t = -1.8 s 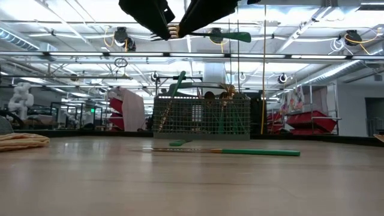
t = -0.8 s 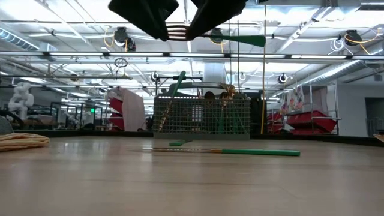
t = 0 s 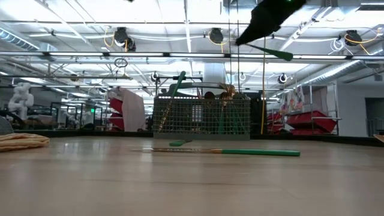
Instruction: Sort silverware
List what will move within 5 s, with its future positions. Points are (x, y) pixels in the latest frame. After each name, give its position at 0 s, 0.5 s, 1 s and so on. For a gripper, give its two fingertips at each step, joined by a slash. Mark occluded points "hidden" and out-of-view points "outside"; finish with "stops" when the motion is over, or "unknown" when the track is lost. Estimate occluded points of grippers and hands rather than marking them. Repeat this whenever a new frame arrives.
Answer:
gold fork with green handle: (264, 50) (256, 53) (243, 77) (238, 91) (236, 98) (235, 105) (235, 109) stops
robot's left gripper: (133, 2)/outside outside outside outside outside outside outside outside (112, 11)/outside outside outside
robot's right gripper: (236, 44)/(236, 44) (250, 33)/(250, 33) (233, 58)/(233, 58) (231, 71)/(231, 71) (228, 66)/(228, 66) (226, 74)/(226, 74) (224, 72)/(228, 73) (231, 24)/(234, 29) (300, 75)/(301, 84) (364, 127)/(365, 131) (380, 127)/(377, 131)

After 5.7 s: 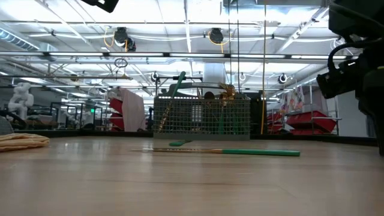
robot's left gripper: outside outside outside outside outside outside outside outside outside (118, 3)/outside outside
robot's right gripper: outside outside outside outside outside outside outside outside (372, 105)/(372, 105) (253, 26)/(253, 26) (225, 21)/(225, 21)

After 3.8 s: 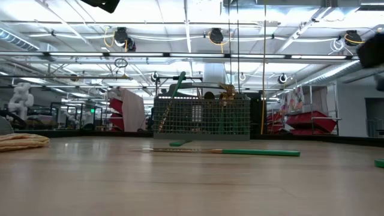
gold spoon with green handle: hidden hidden hidden (215, 69) (210, 96) (211, 106) (213, 108) stops
gold knife with green handle: (217, 152) (217, 152) (217, 152) (217, 152) (217, 152) (217, 152) (217, 152) (217, 152) (217, 152) (217, 152) (202, 151)
robot's left gripper: outside (114, 4)/outside outside (101, 1)/outside (99, 11)/(76, 1) (100, 12)/(77, 2) (106, 27)/(87, 18) (105, 47)/(87, 39) (99, 51)/(78, 42) (95, 57)/(74, 50) (86, 63)/(63, 56)
robot's right gripper: outside (275, 41)/(275, 41) (229, 26)/(229, 26) (221, 41)/(221, 41) (209, 71)/(209, 71) (211, 70)/(216, 69) (225, 3)/(227, 9) (236, 88)/(232, 90) (232, 122)/(225, 120) (242, 174)/(236, 168) (229, 172)/(229, 172)

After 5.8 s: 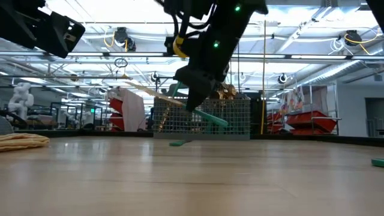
gold knife with green handle: (178, 103) (190, 73) (198, 54) (198, 64) (194, 76) (190, 82) (192, 90) (193, 95) stops
robot's left gripper: (65, 56)/(34, 47) (66, 55)/(36, 48) (73, 60)/(48, 54) (78, 61)/(57, 58) (85, 63)/(68, 62) (85, 65)/(69, 65) (87, 64)/(71, 64) (87, 64)/(72, 64) (86, 66)/(71, 67) (90, 60)/(76, 60) (89, 63)/(75, 64)
robot's right gripper: (189, 108)/(189, 108) (199, 69)/(199, 69) (211, 53)/(211, 53) (203, 59)/(203, 59) (202, 70)/(202, 70) (196, 74)/(196, 74) (194, 77)/(191, 74) (190, 70)/(187, 63) (218, 45)/(219, 39) (220, 69)/(221, 67) (212, 87)/(208, 78)

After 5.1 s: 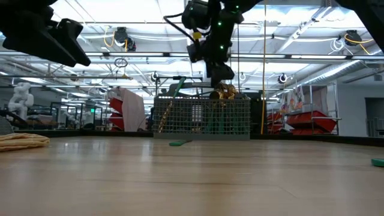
gold knife with green handle: (193, 95) (193, 95) (193, 95) (193, 93) (194, 89) (190, 80) (188, 81) (185, 84) (180, 89) stops
robot's right gripper: (212, 87)/(208, 78) (210, 91)/(208, 83) (210, 98)/(209, 94) (211, 88)/(211, 88) (215, 79)/(215, 79) (207, 67)/(207, 67) (203, 68)/(201, 66) (190, 60)/(187, 52) (181, 54)/(180, 45) (201, 41)/(203, 34) (207, 25)/(211, 19)

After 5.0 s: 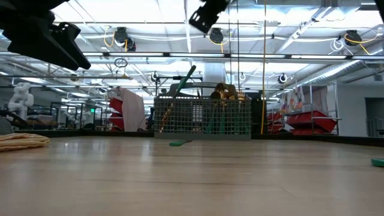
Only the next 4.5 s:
robot's right gripper: (207, 25)/(211, 19) (200, 60)/(201, 60) (194, 50)/(194, 50) (191, 70)/(191, 70) (183, 65)/(183, 65) (180, 68)/(180, 68) (185, 70)/(185, 70) (176, 56)/(176, 56) (189, 65)/(190, 62) (193, 66)/(192, 59)

